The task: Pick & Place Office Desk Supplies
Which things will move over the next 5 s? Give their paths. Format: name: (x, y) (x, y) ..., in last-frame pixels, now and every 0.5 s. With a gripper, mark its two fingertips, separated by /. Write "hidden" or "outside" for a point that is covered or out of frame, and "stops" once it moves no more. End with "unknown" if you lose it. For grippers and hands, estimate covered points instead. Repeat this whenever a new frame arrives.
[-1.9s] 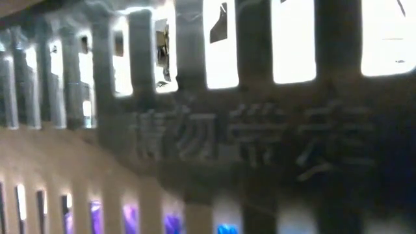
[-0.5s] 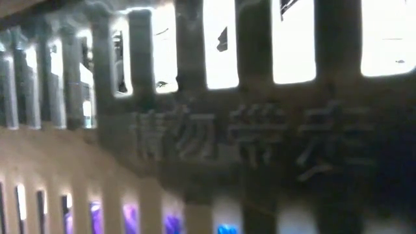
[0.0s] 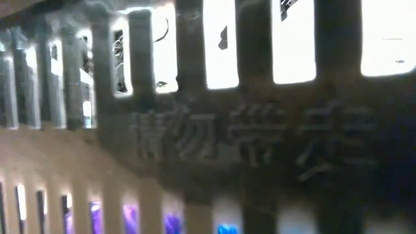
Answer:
left gripper: (219, 47)/(227, 47) (190, 65)/(195, 61) (167, 74)/(170, 68) (156, 75)/(159, 70) (156, 76)/(159, 71) (156, 77)/(159, 72) (153, 75)/(156, 70) (142, 72)/(146, 67) (152, 68)/(157, 63) (162, 64)/(168, 58) (168, 67)/(174, 61)
right gripper: outside (283, 61)/(302, 44) (314, 63)/(330, 50) (342, 66)/(356, 56) (335, 70)/(351, 58) (339, 68)/(353, 57) (273, 26)/(287, 25) (210, 24)/(226, 23) (210, 27)/(224, 22) (210, 30)/(222, 21) (210, 32)/(222, 24)

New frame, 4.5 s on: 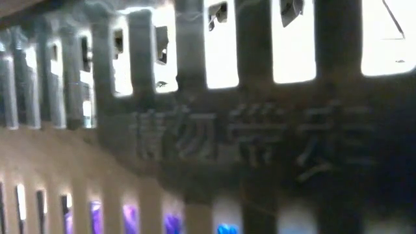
left gripper: (162, 64)/(168, 58) (168, 67)/(174, 61) (174, 70)/(180, 64) (171, 68)/(174, 62) (153, 75)/(157, 69) (145, 81)/(150, 75) (149, 81)/(154, 77) (153, 81)/(157, 78) (161, 58)/(163, 55) (162, 61)/(164, 58) (162, 62)/(164, 59)
right gripper: (210, 30)/(222, 21) (210, 32)/(222, 24) (211, 35)/(222, 26) (212, 31)/(222, 23) (212, 31)/(222, 33) (228, 37)/(240, 43) (256, 45)/(270, 46) (283, 53)/(299, 49) (377, 65)/(393, 64) (382, 61)/(398, 64) (379, 64)/(397, 64)

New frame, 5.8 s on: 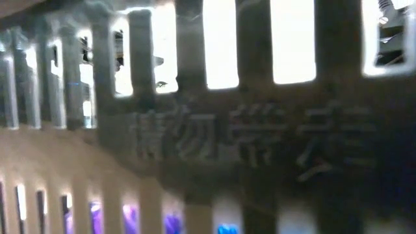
left gripper: (162, 63)/(164, 60) (162, 61)/(164, 58) (161, 59)/(163, 55) (160, 46)/(163, 43) (161, 31)/(163, 26) (163, 35)/(166, 30) (162, 49)/(170, 38) (163, 59)/(175, 47) (165, 64)/(177, 54) (173, 58)/(178, 52) (197, 40)/(202, 34)
right gripper: (377, 65)/(396, 64) (340, 46)/(358, 41) (304, 27)/(320, 18) (282, 15)/(297, 5) outside outside outside outside outside outside outside

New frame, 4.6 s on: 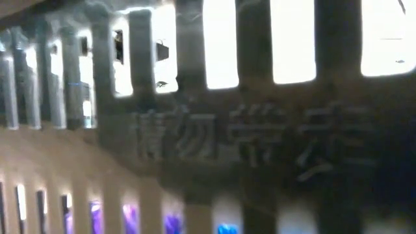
left gripper: (176, 56)/(178, 51) (202, 36)/(208, 30) (219, 24)/(226, 20) (196, 41)/(202, 40) (162, 63)/(168, 58) (163, 54)/(173, 45) (164, 43)/(169, 37) (164, 42)/(166, 38) stops
right gripper: outside outside outside outside outside (377, 62)/(396, 62) (377, 64)/(396, 63) (379, 59)/(399, 61) (380, 34)/(384, 39) (380, 33)/(380, 38) (381, 31)/(381, 47)

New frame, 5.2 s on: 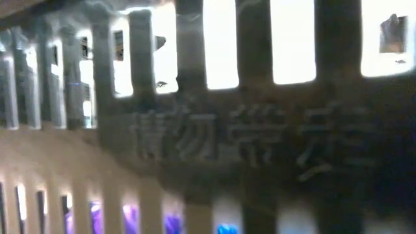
left gripper: (164, 42)/(166, 39) (164, 43)/(166, 39) (164, 43)/(166, 40) (164, 42)/(166, 39) (164, 41)/(166, 37) (164, 39)/(166, 35) (211, 33)/(226, 26) (211, 24)/(226, 20) (211, 20)/(226, 15) (211, 18)/(226, 13) (210, 13)/(226, 9)
right gripper: (381, 26)/(381, 52) (380, 29)/(378, 62) (379, 32)/(378, 63) (366, 36)/(367, 56) (325, 30)/(334, 35) (285, 24)/(301, 14) outside outside outside outside outside

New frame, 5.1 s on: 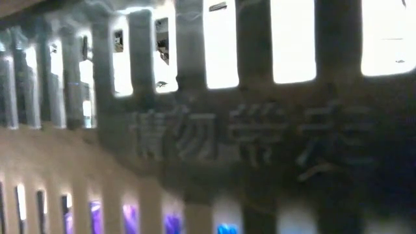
left gripper: (210, 10)/(226, 7) (211, 14)/(226, 11) (212, 40)/(226, 35) (260, 38)/(271, 31) (283, 34)/(298, 23) (247, 38)/(261, 27) (186, 43)/(195, 35) (161, 42)/(169, 37) (161, 35)/(169, 35) (161, 40)/(169, 41) (161, 42)/(169, 44)

